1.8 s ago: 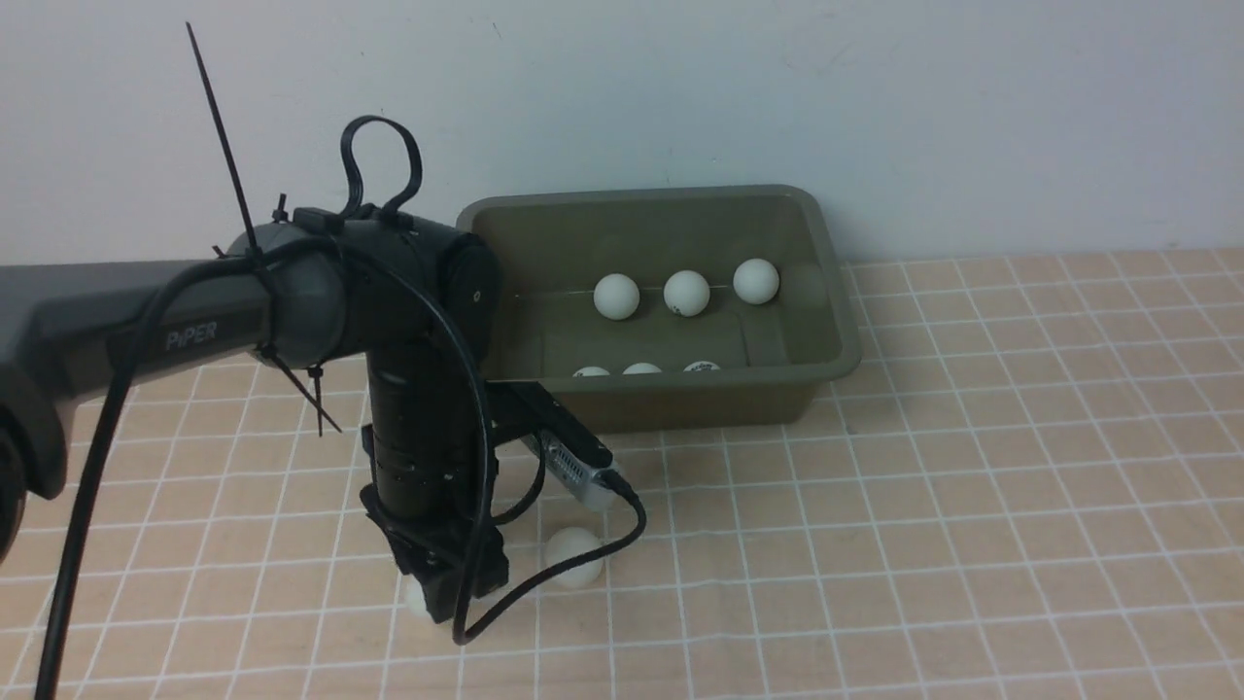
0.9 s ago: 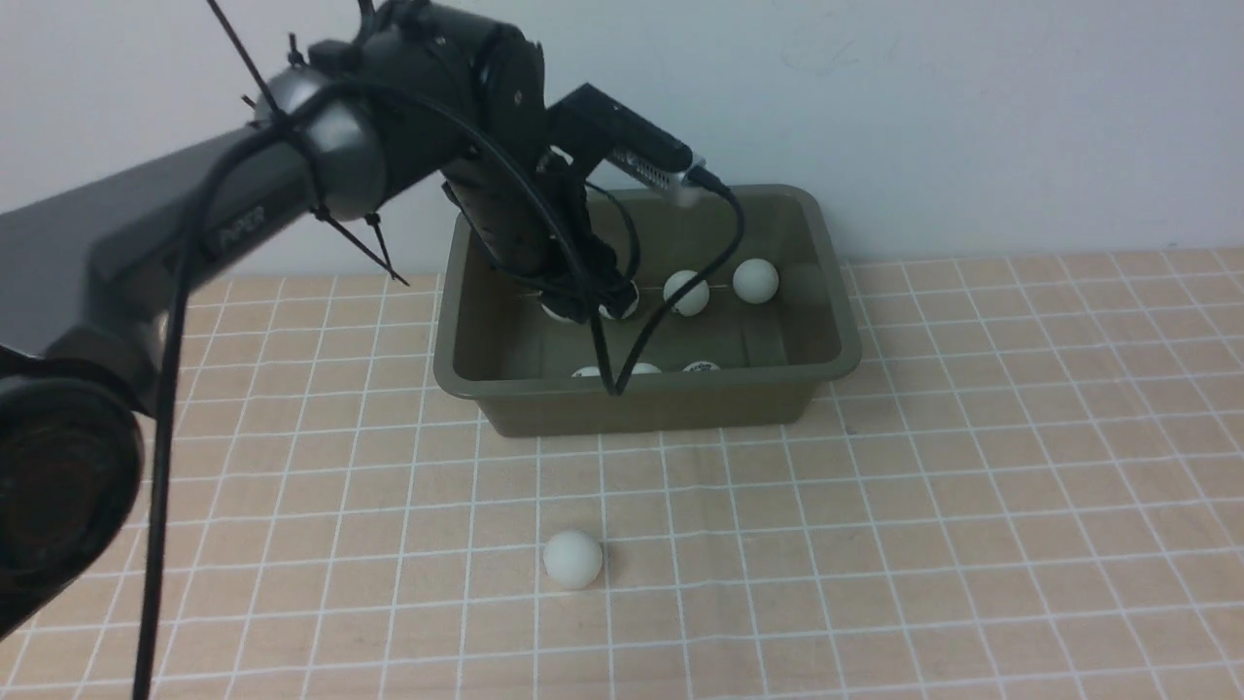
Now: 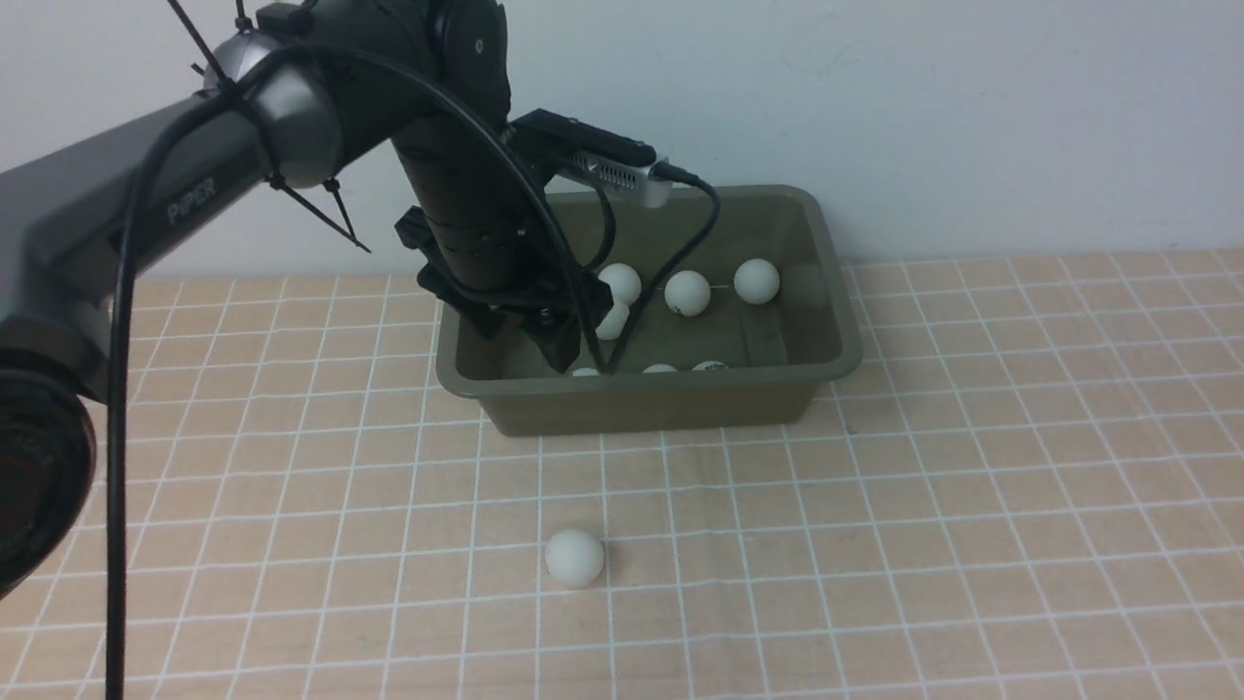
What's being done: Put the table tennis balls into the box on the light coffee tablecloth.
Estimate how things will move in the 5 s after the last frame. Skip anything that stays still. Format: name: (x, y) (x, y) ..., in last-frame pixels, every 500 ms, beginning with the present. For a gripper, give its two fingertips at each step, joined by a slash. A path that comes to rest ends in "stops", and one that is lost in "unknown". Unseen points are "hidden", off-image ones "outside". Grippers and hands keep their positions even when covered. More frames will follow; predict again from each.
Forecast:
white table tennis ball: (606, 317) (618, 325) (637, 328) (651, 318) (657, 316) (659, 317) (659, 317) (660, 319) (663, 327) stops
white table tennis ball: (573, 558) (573, 558) (573, 558) (573, 558) (550, 542) (543, 473) (551, 371) (554, 290) (535, 291) (523, 292) (523, 292)
white table tennis ball: (618, 286) (618, 292) (615, 295) (614, 296) (614, 296) (614, 296) (614, 296) (618, 296) (635, 296) (645, 296) (645, 296)
robot's left gripper: (498, 329)/(562, 360) (485, 498)/(550, 530) (569, 527)/(628, 569) (549, 513)/(607, 559) (551, 564)/(592, 597) (547, 309)/(585, 352) (572, 285)/(620, 304) (513, 272)/(565, 295) (410, 70)/(410, 70) (238, 410)/(238, 410) (200, 597)/(200, 597)

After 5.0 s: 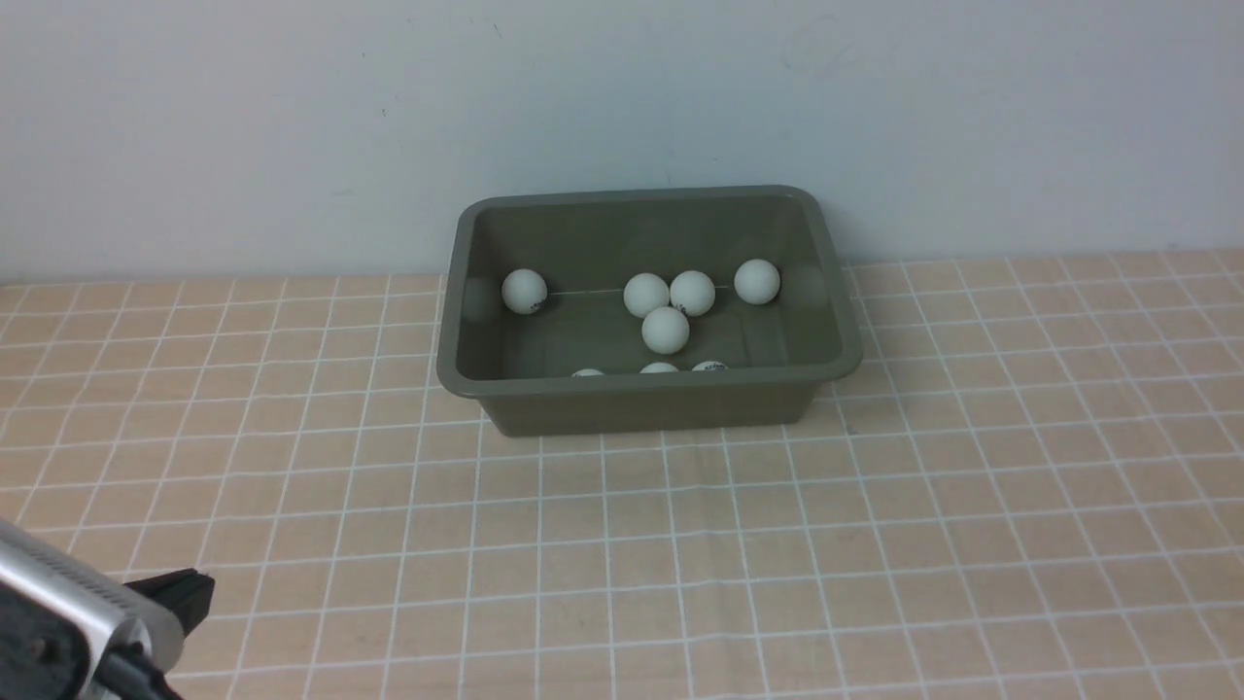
robot's left gripper: (200, 597)/(200, 597) (188, 589)/(188, 589) (120, 573)/(120, 573) outside outside stops

